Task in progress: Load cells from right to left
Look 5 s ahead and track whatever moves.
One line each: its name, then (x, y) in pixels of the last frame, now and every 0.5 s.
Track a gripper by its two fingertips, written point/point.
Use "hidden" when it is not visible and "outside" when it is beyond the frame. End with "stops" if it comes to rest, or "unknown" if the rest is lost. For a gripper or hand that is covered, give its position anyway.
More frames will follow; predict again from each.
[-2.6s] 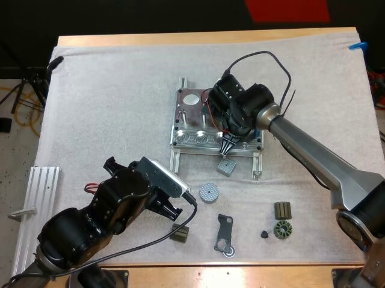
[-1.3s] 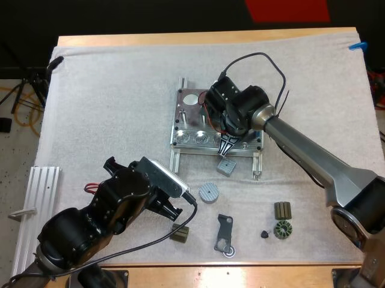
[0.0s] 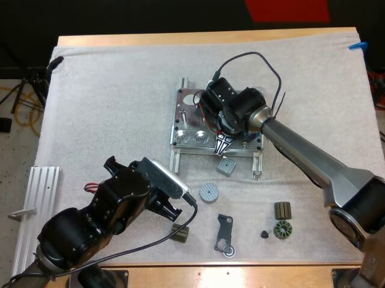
robot's right gripper: (230, 127)/(231, 118) (230, 127)/(231, 118) (232, 125)/(234, 117) (233, 126)/(235, 118) (235, 127)/(236, 119) (242, 112)/(247, 97) (239, 110)/(245, 94) (239, 110)/(245, 94) (234, 112)/(245, 94) (239, 113)/(252, 94) (257, 110)/(274, 94)

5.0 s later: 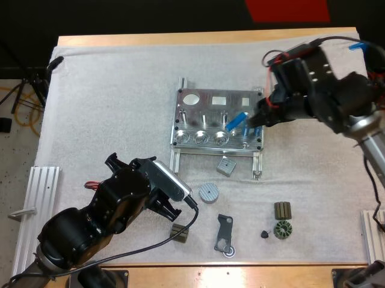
blue cylindrical battery cell: (236, 122) (236, 122) (236, 122) (236, 122) (236, 122) (236, 122) (236, 122) (236, 122) (239, 124) (237, 127) (231, 129)
robot's left gripper: (157, 158)/(178, 172) (168, 152)/(189, 167) (177, 147)/(199, 164) (184, 142)/(206, 159) (206, 128)/(225, 141) (222, 123)/(239, 135) (230, 119)/(246, 130) (229, 118)/(245, 129) (238, 124)/(244, 128) (227, 125)/(228, 126) (223, 131)/(223, 131)
robot's right gripper: (257, 110)/(274, 94) (265, 112)/(283, 95) stops

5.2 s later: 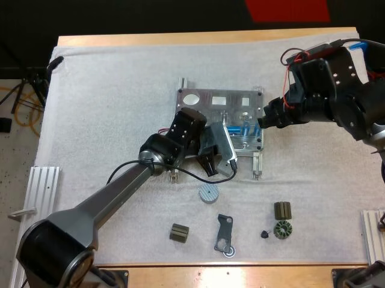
blue cylindrical battery cell: (230, 130) (230, 130) (225, 131) (221, 133) (209, 137) (200, 145) (204, 150) (204, 150) (204, 150) (209, 150) (222, 145)
robot's left gripper: (224, 132)/(229, 140) (226, 119)/(234, 137) (228, 123)/(232, 131) (223, 128)/(227, 135) (199, 123)/(204, 131) (192, 138)/(196, 147) (198, 143)/(201, 153) (198, 143)/(201, 153) (198, 144)/(201, 153) (198, 143)/(205, 161) (187, 154)/(196, 174)
robot's right gripper: (266, 111)/(285, 95) (266, 111)/(285, 95) (266, 111)/(285, 95) (266, 111)/(285, 95) (259, 115)/(276, 99) (247, 130)/(260, 119) (214, 145)/(225, 136) (209, 149)/(217, 143) (208, 148)/(213, 145) (209, 149)/(213, 145) (222, 140)/(228, 134)

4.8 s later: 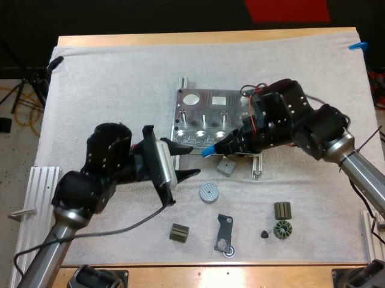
blue cylindrical battery cell: (215, 148) (232, 140) hidden hidden hidden hidden hidden hidden hidden hidden hidden
robot's left gripper: (195, 146)/(204, 166) (174, 155)/(187, 172) (157, 149)/(174, 162) (156, 149)/(174, 162) (159, 148)/(176, 161) stops
robot's right gripper: (216, 147)/(221, 142) (233, 139)/(238, 133) (237, 130)/(242, 123) (236, 128)/(241, 121) (231, 127)/(235, 119) (234, 129)/(237, 121) (233, 130)/(236, 123) (232, 131)/(236, 120) (229, 122)/(236, 105) (233, 119)/(240, 102) (233, 121)/(240, 104)

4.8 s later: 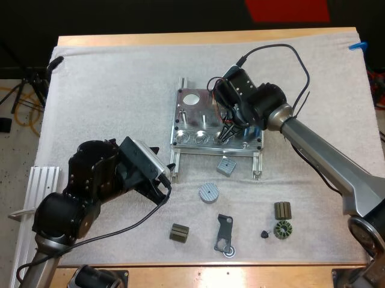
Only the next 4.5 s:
robot's left gripper: (160, 148)/(177, 162) (160, 148)/(177, 162) (160, 144)/(177, 158) (131, 131)/(153, 142) (108, 144)/(133, 155) (79, 198)/(102, 206) (80, 213)/(101, 219) (104, 207)/(121, 213) (119, 203)/(135, 211) (122, 212)/(138, 221)
robot's right gripper: (233, 121)/(241, 104) (235, 123)/(241, 106) (237, 112)/(248, 95) (291, 119)/(308, 105) (366, 168)/outside outside outside (351, 207)/(369, 200) (327, 204)/(342, 195) (326, 202)/(341, 194)

